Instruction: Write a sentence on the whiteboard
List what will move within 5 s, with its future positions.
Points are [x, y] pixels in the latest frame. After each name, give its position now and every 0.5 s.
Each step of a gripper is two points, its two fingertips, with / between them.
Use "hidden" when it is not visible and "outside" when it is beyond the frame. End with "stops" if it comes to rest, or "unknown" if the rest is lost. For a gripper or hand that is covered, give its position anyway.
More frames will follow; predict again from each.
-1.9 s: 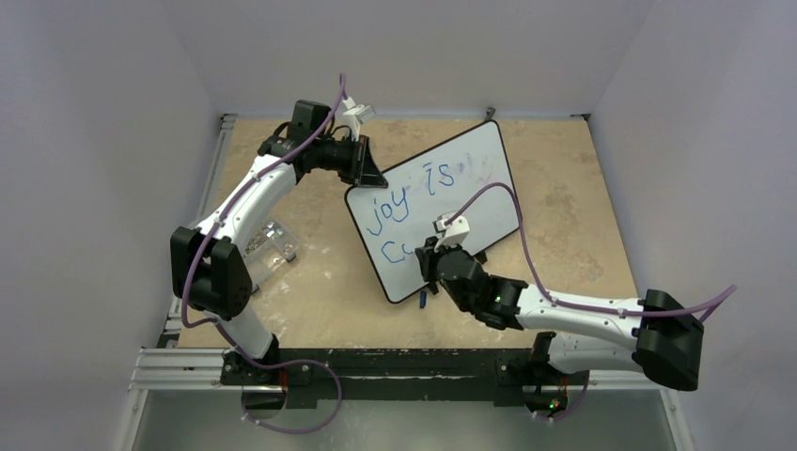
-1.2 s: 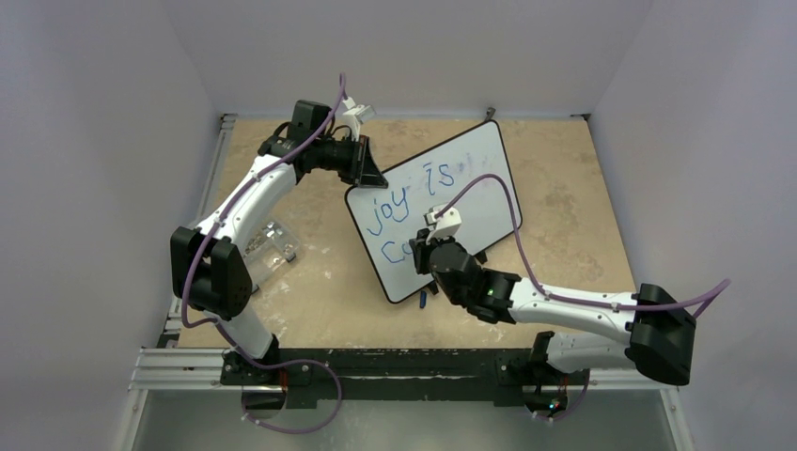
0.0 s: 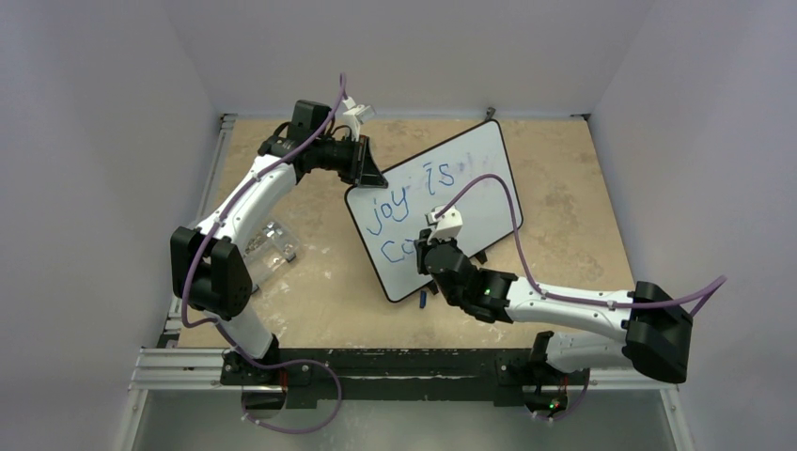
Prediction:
blue marker: [415, 244] [415, 245] [412, 250] [412, 250] [416, 231] [417, 227] [422, 238] [423, 242] [419, 236] [421, 224] [426, 224]
robot's right gripper: [417, 240]/[420, 239] [417, 242]/[420, 242] [414, 248]/[417, 247] [413, 249]/[416, 248] [419, 228]/[422, 227] [419, 224]/[422, 224] [423, 232]/[426, 231] [427, 240]/[430, 240] [423, 234]/[426, 233] [422, 222]/[425, 222] [428, 221]/[431, 220]

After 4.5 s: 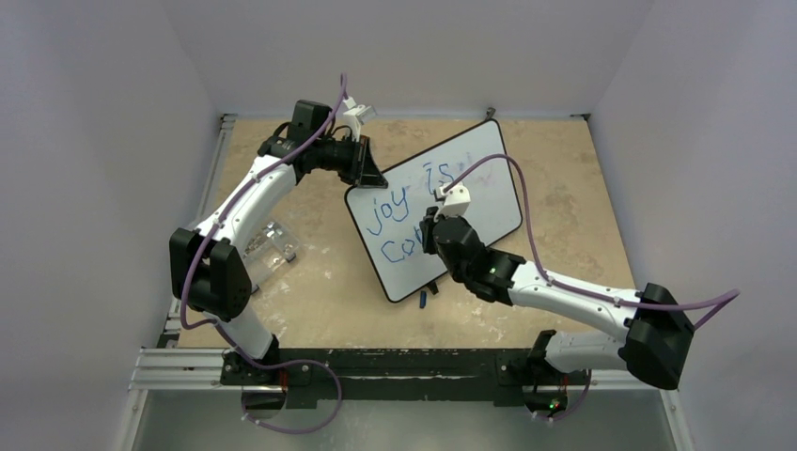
blue marker: [421, 223] [426, 224] [432, 239] [437, 242] [437, 231] [437, 220] [439, 213] [442, 209] [444, 206] [437, 203] [435, 207]
robot's right gripper: [423, 221]/[426, 221] [429, 222]/[432, 221] [435, 237]/[438, 236] [439, 239]/[442, 239] [439, 225]/[442, 224] [446, 210]/[449, 210] [437, 211]/[440, 211] [445, 205]/[448, 205] [450, 198]/[453, 198] [438, 197]/[440, 196] [436, 197]/[439, 197]

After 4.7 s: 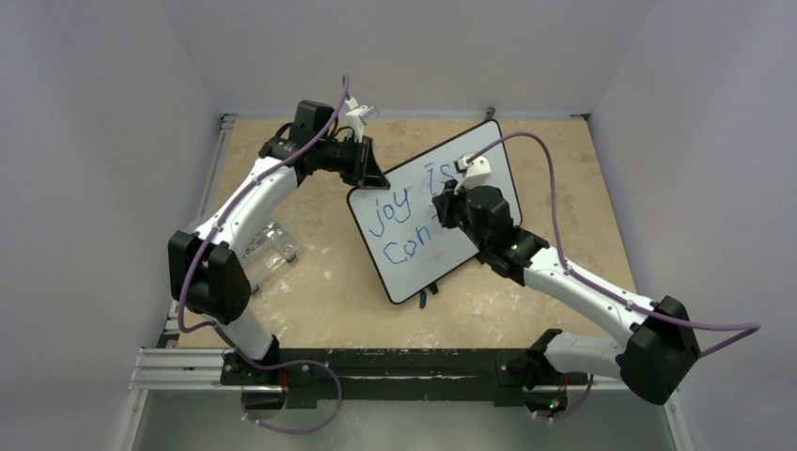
blue marker: [433, 202] [437, 211] [441, 221] [446, 226] [449, 220] [454, 212] [462, 206] [469, 199] [467, 196] [462, 196] [458, 197]
robot's right gripper: [436, 197]/[439, 197] [438, 202]/[441, 202] [443, 217]/[446, 216] [448, 224]/[451, 223] [453, 219]/[456, 219] [454, 208]/[457, 208] [467, 202]/[470, 201] [473, 193]/[476, 193] [470, 191]/[473, 191] [466, 191]/[469, 191] [461, 194]/[464, 193]

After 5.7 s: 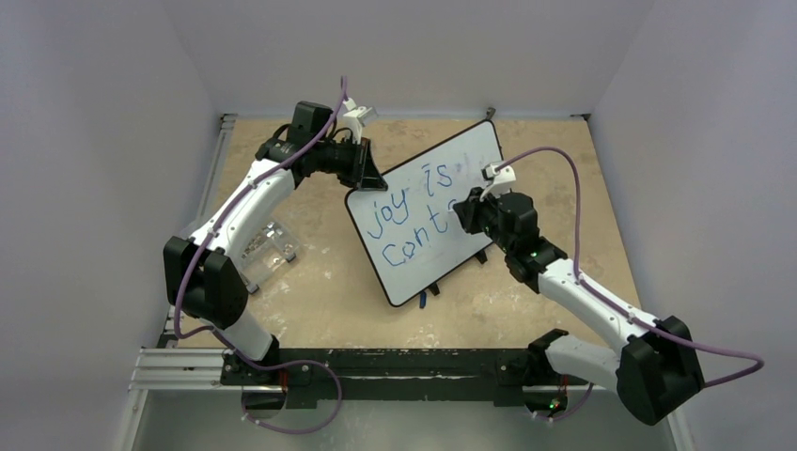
blue marker: [453, 208] [458, 208] [460, 199] [458, 196] [460, 201] [464, 211] [470, 205] [474, 194] [474, 188] [467, 183] [466, 193]
robot's right gripper: [455, 205]/[458, 204] [463, 210]/[466, 209] [460, 194]/[463, 194] [460, 193]/[463, 193] [460, 196]/[463, 196] [465, 211]/[467, 211] [471, 209]/[474, 209] [477, 192]/[480, 192] [478, 183]/[480, 183] [470, 179]/[472, 179] [466, 192]/[469, 191]

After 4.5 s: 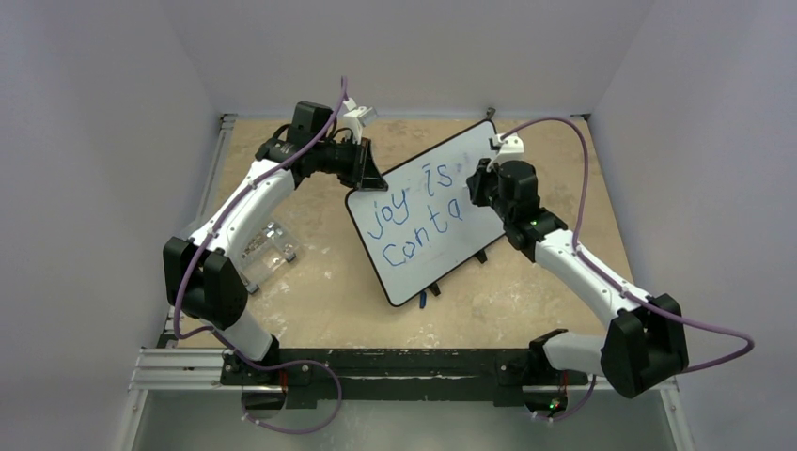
blue marker: [467, 183] [466, 193] [470, 190] [471, 181] [472, 190] [473, 206] [472, 209] [470, 208] [473, 197] [478, 188] [482, 184]
robot's right gripper: [469, 179]/[472, 179] [466, 192]/[469, 192] [473, 190]/[476, 190] [472, 176]/[475, 176] [474, 189]/[477, 188] [475, 206]/[478, 205] [472, 206]/[475, 206] [468, 206]/[471, 205] [475, 196]/[478, 196] [484, 185]/[487, 185] [485, 180]/[488, 180]

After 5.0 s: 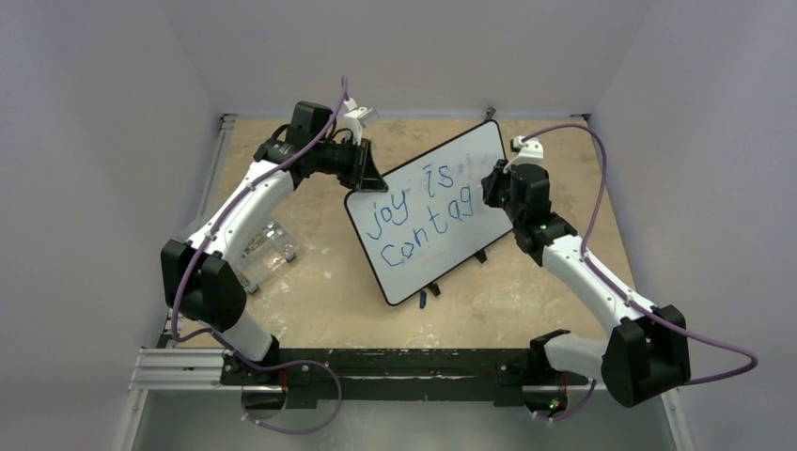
blue marker: [482, 183] [482, 191] [483, 207] [481, 194] [479, 181] [478, 174] [485, 172] [497, 171] [494, 176] [491, 183] [492, 192]
robot's right gripper: [485, 180]/[488, 180] [484, 188]/[487, 188] [486, 204]/[488, 204] [487, 182]/[490, 182] [481, 173]/[484, 174] [481, 172]/[484, 172] [488, 170]/[491, 171] [501, 168]/[504, 168] [494, 175]/[497, 175] [491, 182]/[494, 182] [492, 193]/[495, 193]

